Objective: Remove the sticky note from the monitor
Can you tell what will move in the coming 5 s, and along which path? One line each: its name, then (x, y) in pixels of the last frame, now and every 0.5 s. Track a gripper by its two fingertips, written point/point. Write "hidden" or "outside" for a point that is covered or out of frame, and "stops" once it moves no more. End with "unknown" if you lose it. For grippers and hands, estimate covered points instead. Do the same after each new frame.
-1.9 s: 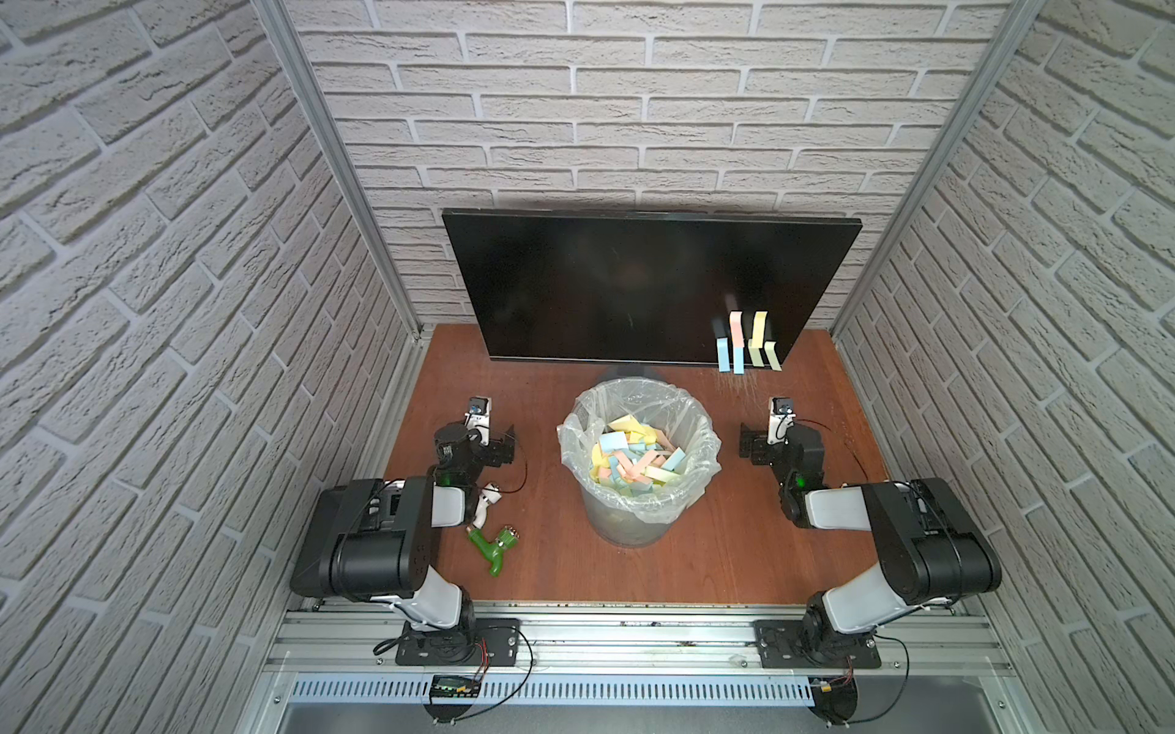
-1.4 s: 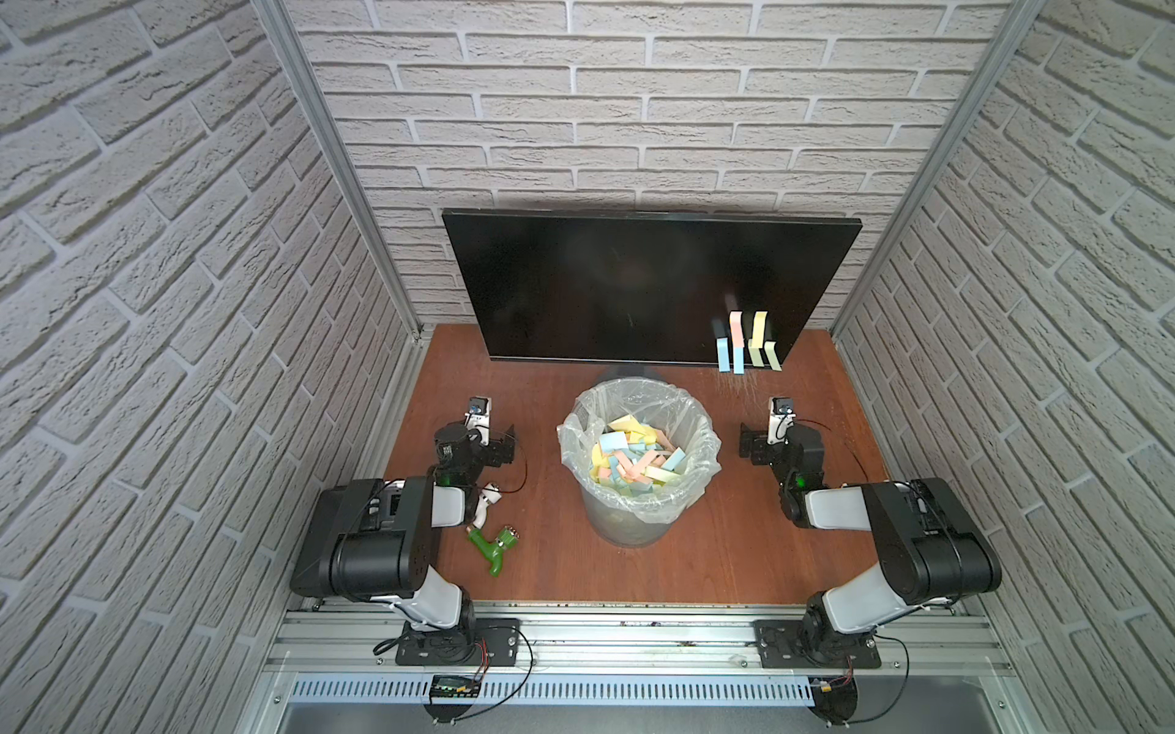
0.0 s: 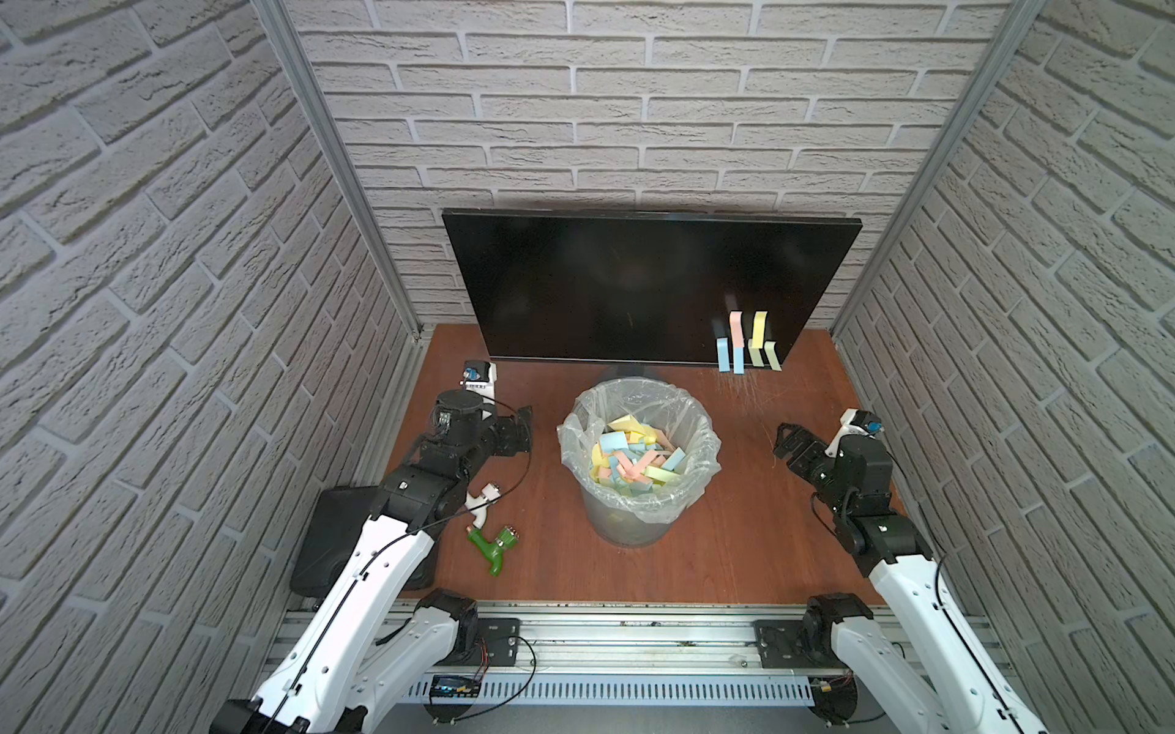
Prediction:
left gripper: (531, 446)/(531, 409) (543, 424)/(549, 386) (582, 429)/(589, 392) (591, 432)/(599, 399) (591, 434)/(600, 404) stops
right gripper: (775, 451)/(782, 426) (789, 438)/(794, 409) (794, 441)/(800, 411) (785, 413)/(794, 389) (773, 378)/(787, 359) (764, 353)/(780, 340) (758, 345)/(773, 336) (754, 339)/(768, 333) (751, 336)/(764, 330) (756, 338)/(762, 334) (766, 340)/(771, 336)

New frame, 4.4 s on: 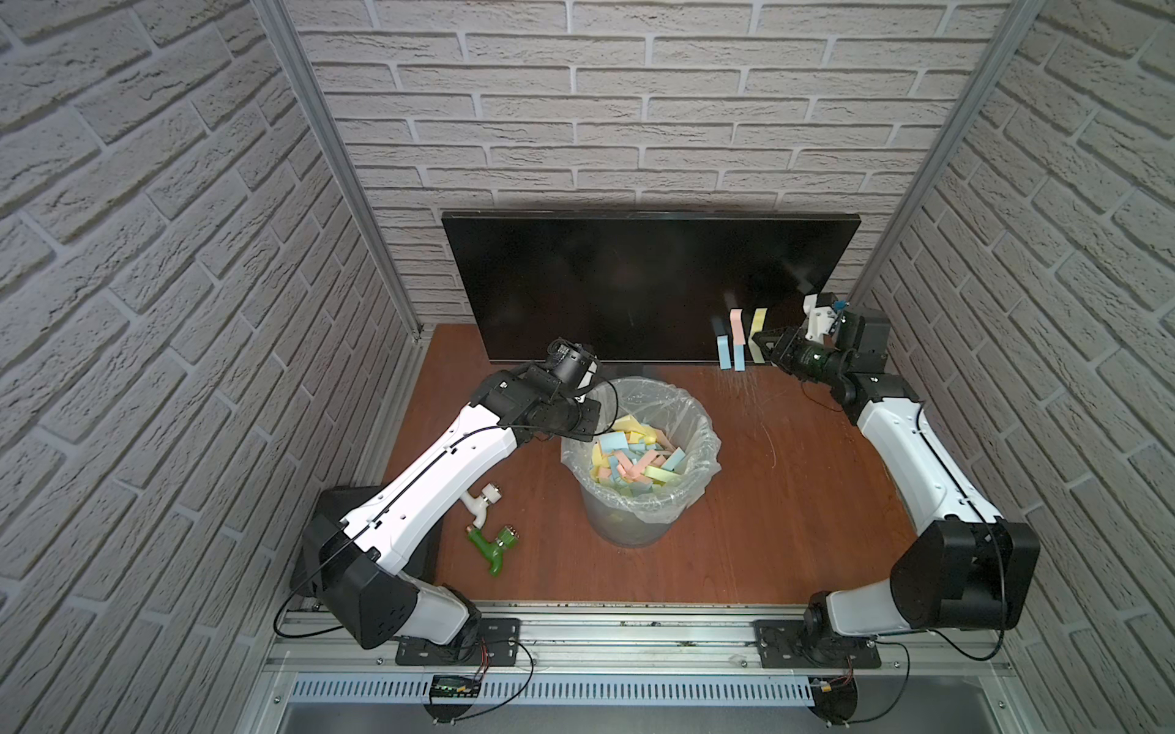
yellow sticky note: (758, 325) (758, 325) (760, 325) (758, 327) (758, 327) (758, 325) (758, 323) (761, 323) (768, 320) (757, 334) (680, 398)
right gripper: (755, 338)/(760, 334) (764, 339)/(769, 336) (775, 341)/(780, 336) (773, 348)/(788, 333) (758, 341)/(773, 332) (752, 338)/(767, 331) (752, 336)/(760, 332) (758, 334)/(764, 331) (764, 333)/(770, 330) (753, 350)/(758, 346) (682, 412)/(686, 407)

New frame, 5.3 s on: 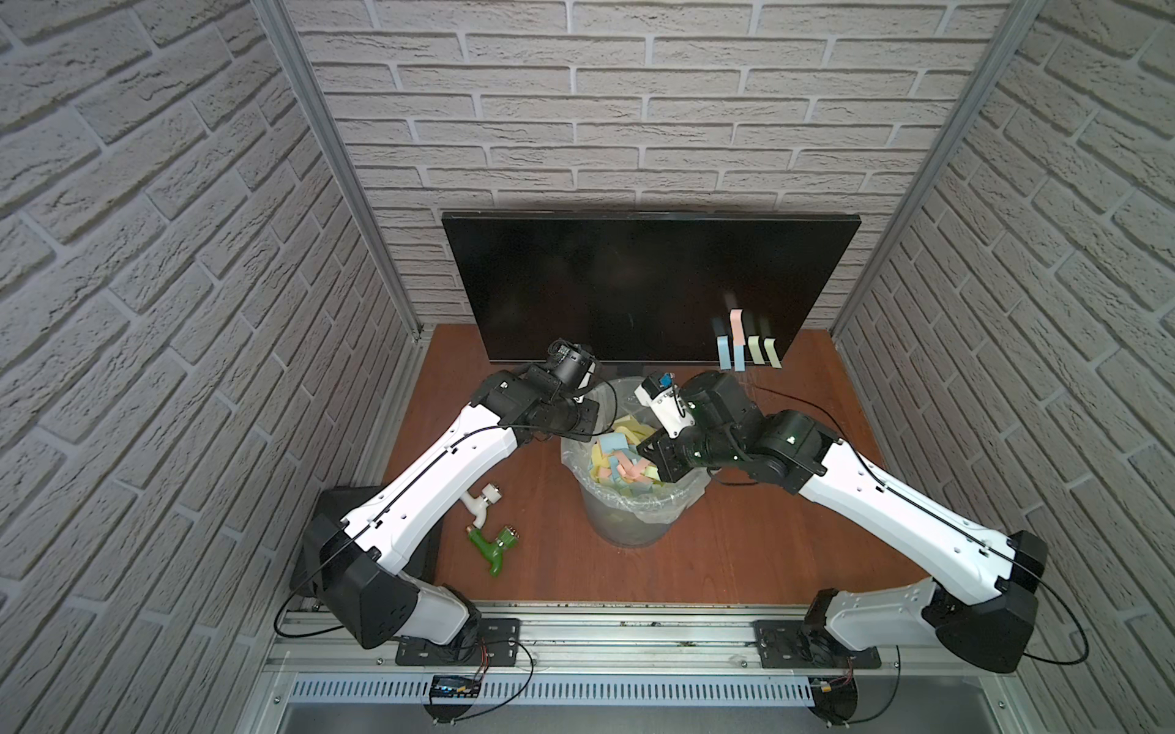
right gripper: (639, 450)/(643, 444) (625, 453)/(629, 448) (624, 450)/(629, 443) (624, 446)/(630, 439) (606, 454)/(626, 437) (602, 454)/(627, 434) (661, 409)/(687, 395) (721, 362)/(743, 352) (736, 345)/(754, 334) (732, 338)/(747, 331) (733, 334)/(741, 330)

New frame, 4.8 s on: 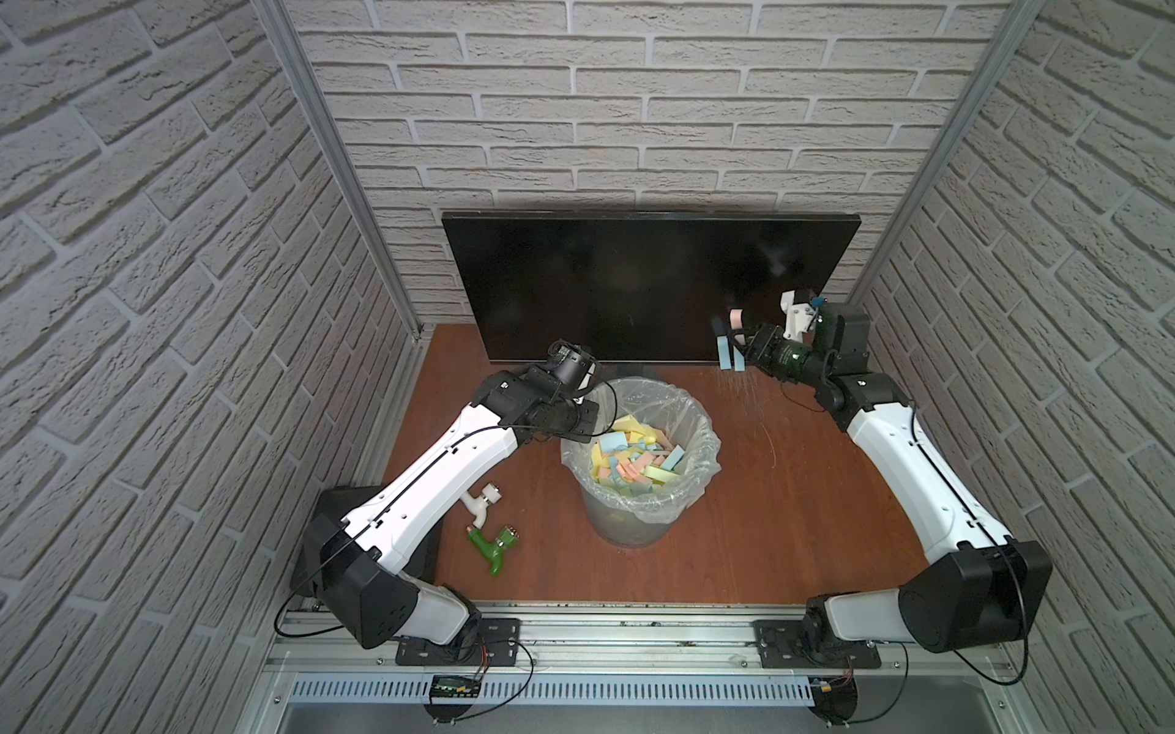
pink sticky note: (736, 325) (736, 324) (736, 322) (681, 367) (634, 434) stops
left gripper: (591, 437)/(600, 411) (591, 437)/(600, 411) (591, 437)/(600, 411) (591, 437)/(600, 411) (591, 437)/(600, 411) (591, 437)/(600, 411) (591, 437)/(600, 411) (591, 436)/(600, 410) (589, 428)/(599, 401) (598, 424)/(611, 398) (619, 431)/(634, 407)
right gripper: (731, 334)/(744, 328) (735, 334)/(740, 331) (736, 335)/(741, 332) (684, 380)/(689, 376) (641, 445)/(645, 440) (625, 456)/(631, 449) (614, 461)/(631, 442) (609, 463)/(630, 443) (620, 456)/(642, 437) stops

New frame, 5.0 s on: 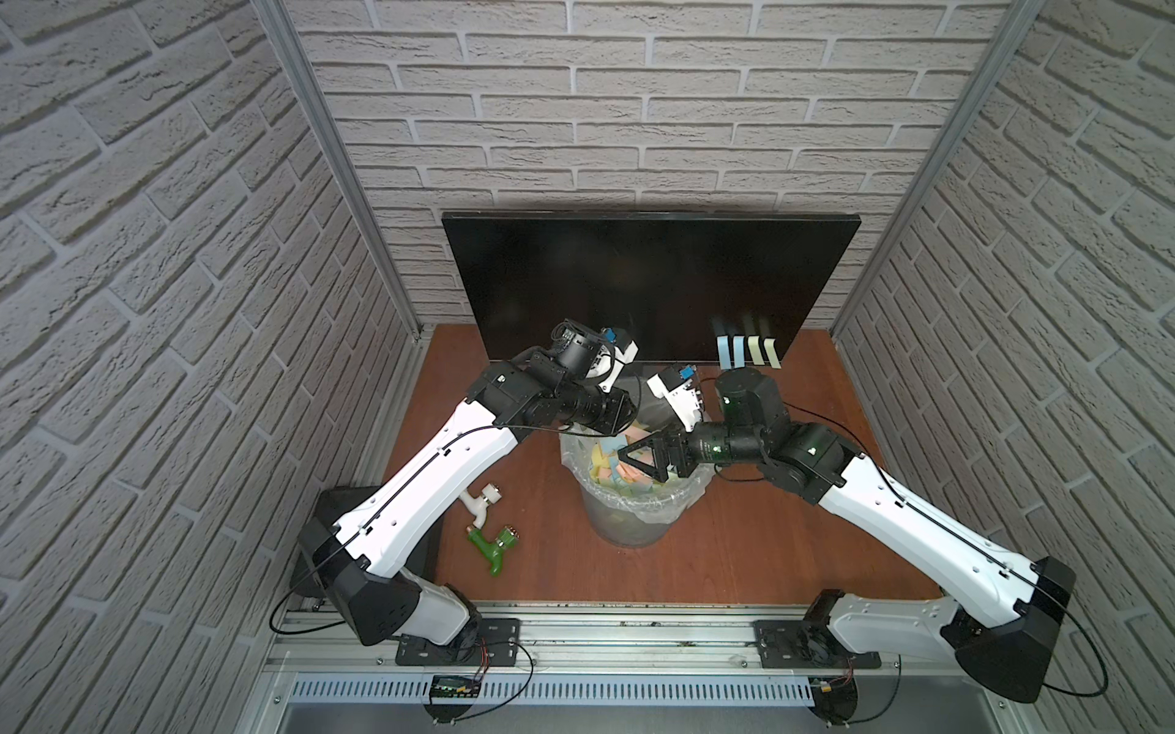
pink sticky note: (635, 437) (638, 438) (641, 439) (642, 439) (646, 437) (651, 434) (647, 443) (635, 465) stops
left gripper: (621, 431)/(635, 407) (624, 439)/(638, 418) (627, 442)/(641, 424) (631, 441)/(641, 426) (636, 438)/(643, 429) (638, 435)/(643, 429) (637, 432)/(645, 417) (621, 432)/(634, 405) (598, 428)/(614, 396) (590, 434)/(602, 403) (591, 439)/(602, 409)
right gripper: (619, 453)/(644, 435) (622, 450)/(646, 432) (624, 446)/(648, 429) (626, 444)/(650, 428) (632, 441)/(654, 423) (638, 437)/(660, 418) (637, 433)/(659, 414) (638, 425)/(663, 410) (671, 409)/(699, 398) (730, 389)/(757, 383) (762, 380)/(786, 371)

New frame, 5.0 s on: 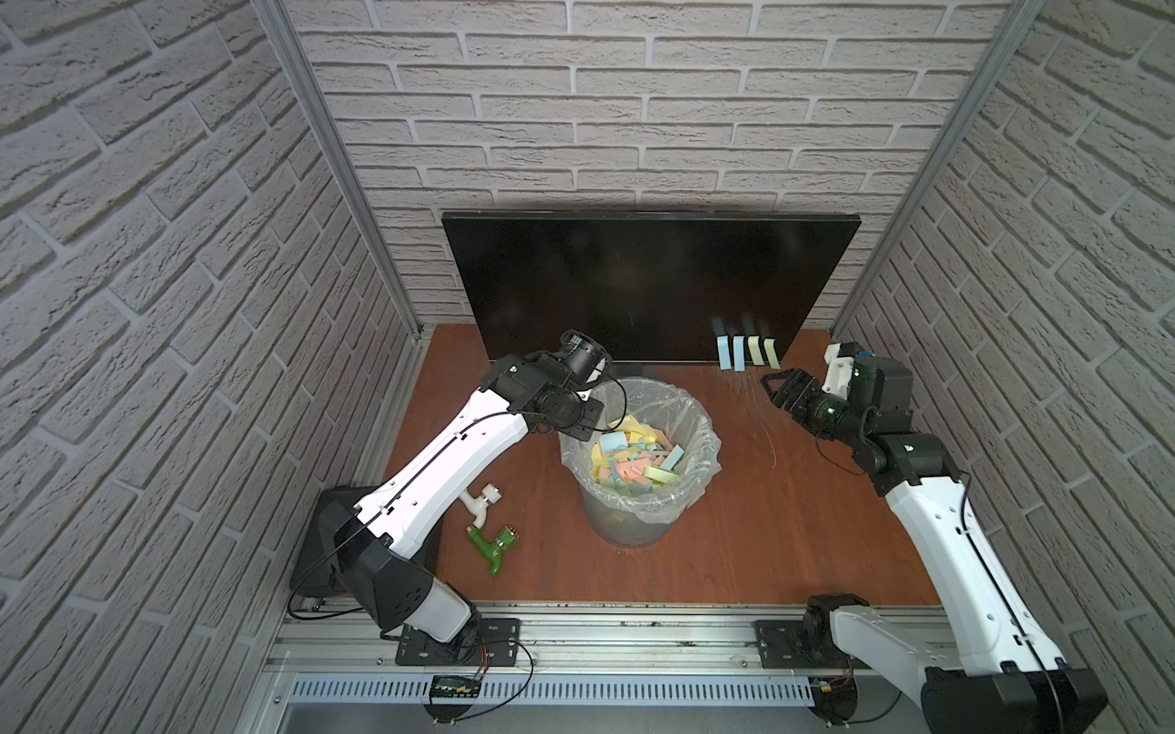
pale green sticky note: (771, 352) (771, 352) (771, 352) (772, 350) (777, 345) (754, 348) (657, 412) (640, 434) (636, 442) stops
right gripper: (762, 380)/(786, 371) (771, 361)/(787, 354) (768, 354)/(778, 349) (774, 356)/(777, 352) (781, 349)/(785, 345) (759, 352)/(765, 348) (659, 412)/(664, 406) (631, 431)/(646, 420) (618, 434)/(642, 419) (622, 433)/(644, 417) (611, 437)/(637, 420)

